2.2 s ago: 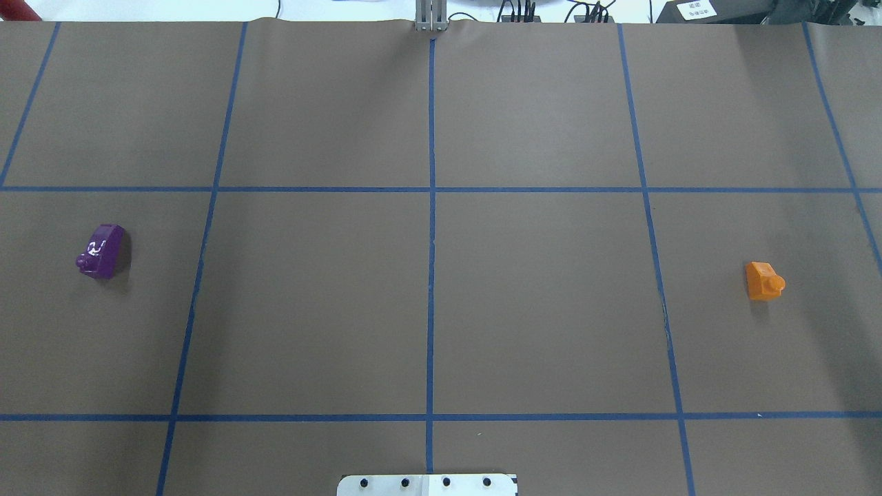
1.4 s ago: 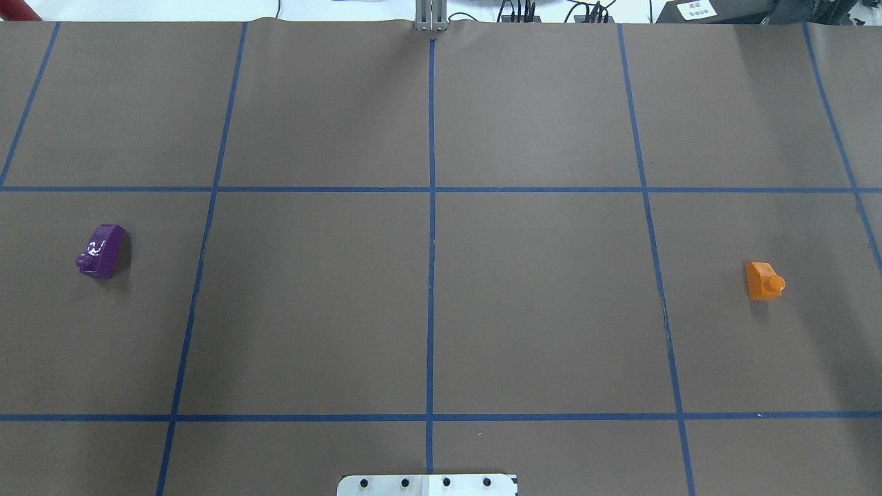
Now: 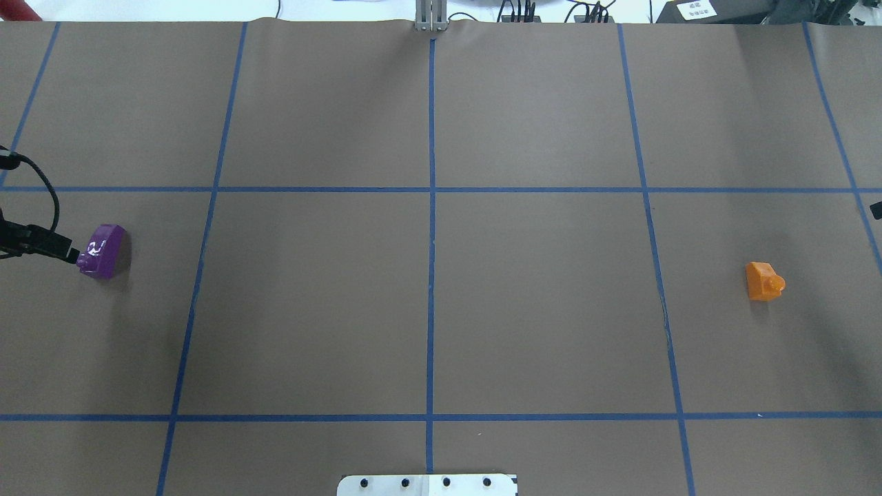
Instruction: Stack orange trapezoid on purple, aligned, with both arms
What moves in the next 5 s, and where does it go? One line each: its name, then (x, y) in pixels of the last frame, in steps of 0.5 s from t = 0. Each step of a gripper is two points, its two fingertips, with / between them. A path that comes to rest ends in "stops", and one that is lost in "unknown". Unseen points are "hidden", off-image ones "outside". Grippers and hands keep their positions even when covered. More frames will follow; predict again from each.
purple trapezoid block: (102, 251) (102, 251) (106, 251) (114, 249) (162, 242) (272, 246) (375, 267) (436, 278) stops
robot's left gripper: (28, 250)/(77, 258) (54, 262)/(100, 267) (82, 260)/(125, 263) (103, 261)/(121, 262) (131, 246)/(149, 248) (268, 256)/(287, 256) (387, 285)/(406, 285) (429, 292)/(448, 291) stops

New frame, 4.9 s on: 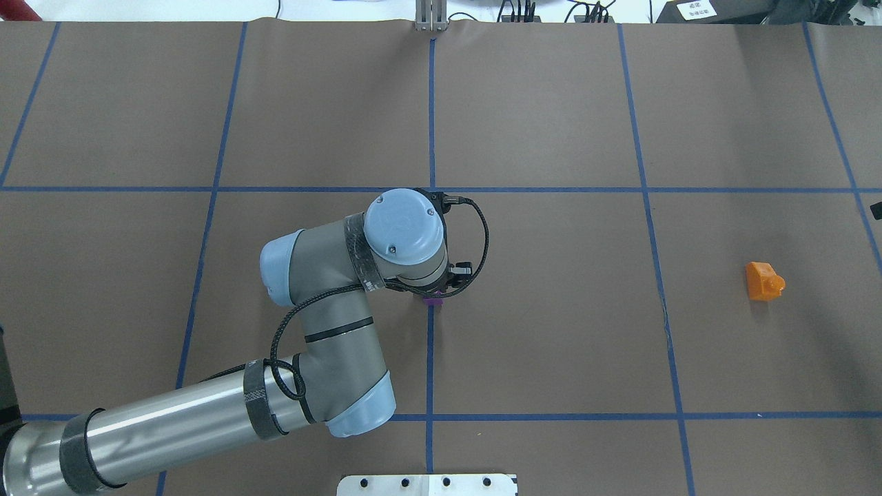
orange trapezoid block: (763, 281) (763, 281) (763, 281) (763, 281) (763, 281) (763, 281) (763, 281) (759, 279) (735, 267) (658, 239) (539, 257)
robot's left gripper: (425, 289)/(444, 288) (423, 290)/(445, 289) (398, 266)/(448, 267) (293, 229)/(349, 244) (114, 197)/(160, 222) (68, 191)/(110, 218) (68, 192)/(110, 218) (68, 192)/(110, 218) (60, 200)/(105, 224) outside/(37, 227) outside
robot's right gripper: (873, 214)/outside (873, 214)/outside (873, 216)/outside (849, 221)/outside (791, 241)/(845, 243) (754, 270)/(805, 272) (744, 287)/(791, 288) (752, 292)/(770, 292) (722, 277)/(740, 277) (644, 251)/(663, 250) (521, 270)/(541, 270)

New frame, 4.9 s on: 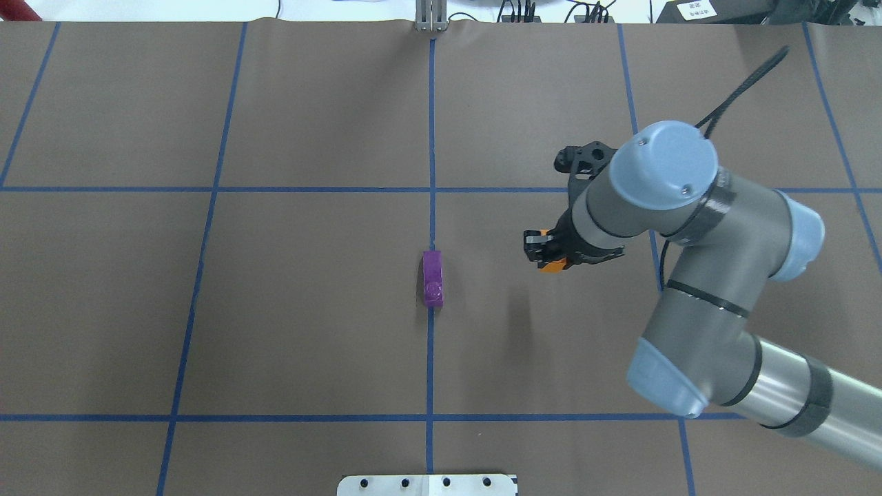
orange trapezoid block: (553, 252) (463, 281) hidden hidden hidden hidden hidden hidden hidden hidden hidden
robot's right gripper: (540, 263)/(561, 263) (447, 293)/(469, 294) (429, 283)/(450, 284) (422, 280)/(443, 281) stops

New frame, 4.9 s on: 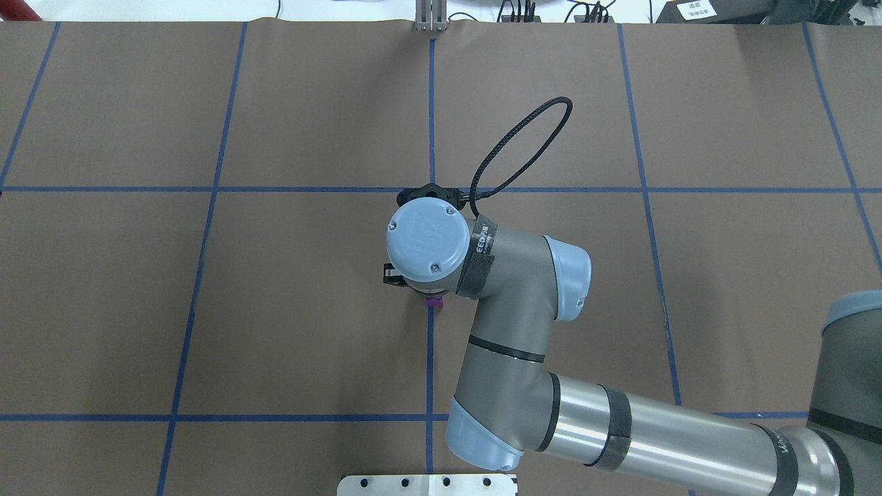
robot's right gripper: (421, 282)/(441, 281) (417, 275)/(437, 275) (415, 274)/(435, 273) (419, 273)/(439, 272) (419, 277)/(439, 275) (420, 278)/(440, 277) (421, 280)/(441, 279) (420, 270)/(440, 269) (413, 259)/(433, 260) (422, 268)/(442, 269) (422, 274)/(443, 274)

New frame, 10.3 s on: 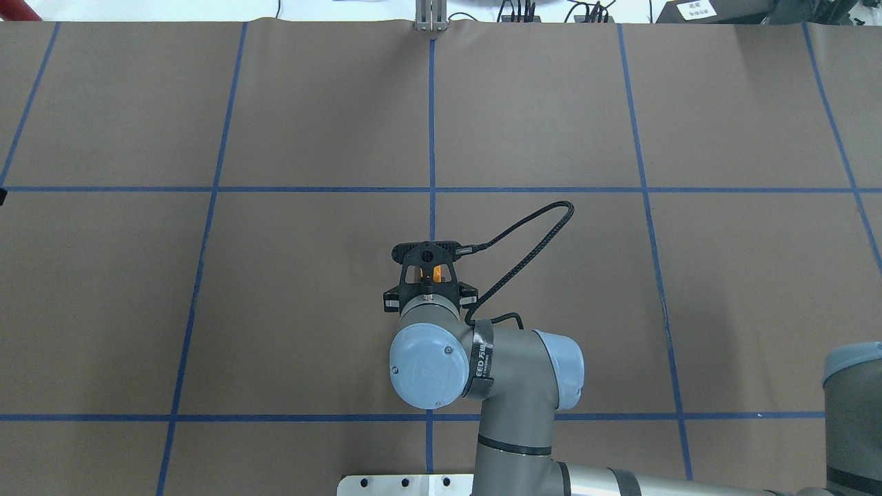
robot's left gripper: outside/(3, 199) outside/(3, 199) outside/(3, 199) outside/(3, 199) outside/(3, 198) outside/(2, 200) outside outside outside outside outside
robot's right gripper: (419, 283)/(438, 282) (422, 285)/(441, 284) (423, 281)/(442, 280) (406, 282)/(456, 280) (412, 251)/(467, 252) (472, 203)/(527, 203) (622, 170)/(675, 162) (803, 172)/(852, 156) outside outside outside

